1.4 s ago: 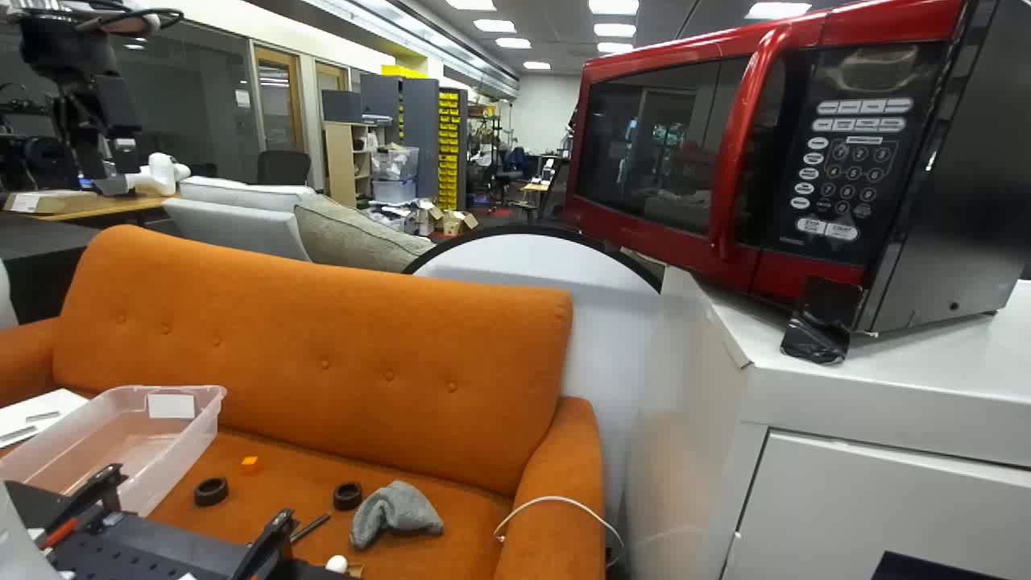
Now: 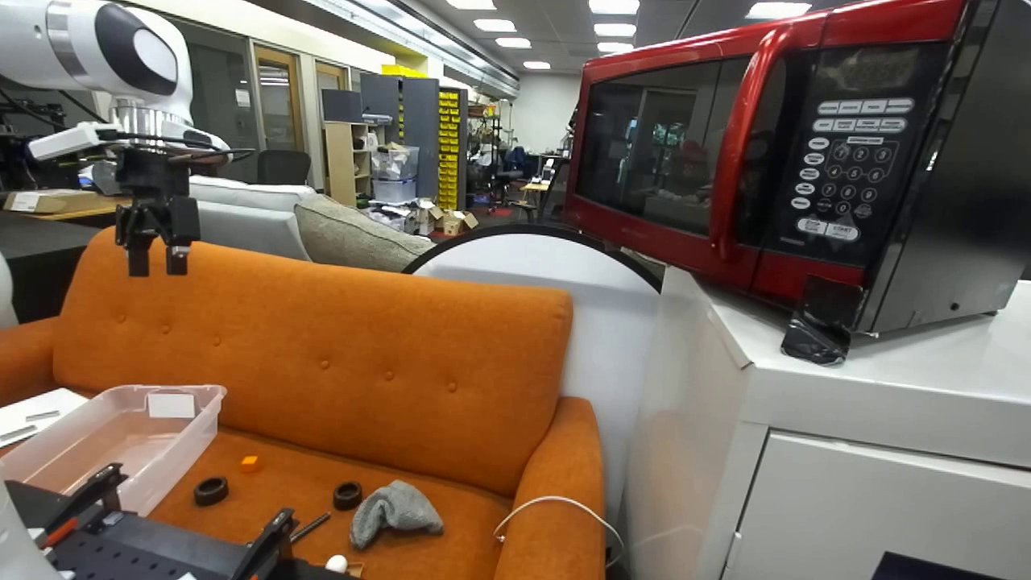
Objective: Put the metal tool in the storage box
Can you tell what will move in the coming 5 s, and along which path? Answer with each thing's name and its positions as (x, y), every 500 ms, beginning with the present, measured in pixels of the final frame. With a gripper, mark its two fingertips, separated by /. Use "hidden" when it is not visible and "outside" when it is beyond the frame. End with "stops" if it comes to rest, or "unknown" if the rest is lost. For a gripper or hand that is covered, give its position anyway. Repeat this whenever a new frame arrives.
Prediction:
gripper: (175, 275)/(140, 275) (179, 278)/(143, 278) (234, 332)/(201, 324) (268, 368)/(243, 357) (268, 366)/(244, 355) (275, 388)/(252, 374) (292, 446)/(273, 428) (293, 448)/(274, 430) (295, 466)/(279, 445) (303, 513)/(290, 490) (304, 532)/(292, 507)

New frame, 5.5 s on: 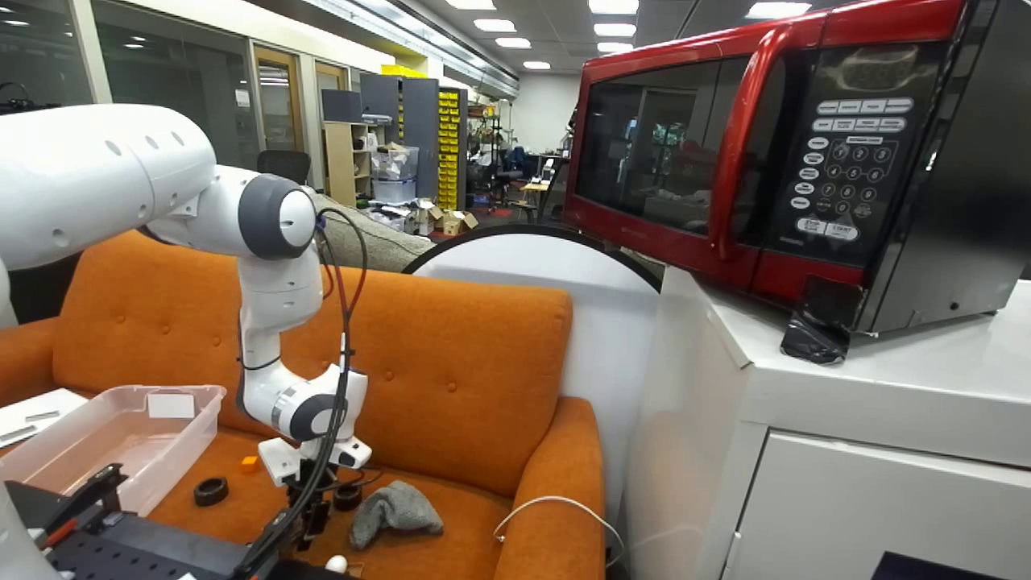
dark metal tool: (308, 528) (308, 529) (306, 530) (310, 514) (314, 498) (274, 462) (204, 414) (143, 422) (87, 467) hidden hidden
gripper: (300, 545)/(287, 520) (297, 548)/(284, 524) (294, 546)/(288, 534) (293, 540)/(291, 536) (301, 521)/(298, 517) (304, 461)/(301, 457) (241, 392)/(237, 388) (161, 375)/(155, 372) (102, 403)/(91, 399) (125, 397)/(87, 382) (207, 393)/(166, 375)

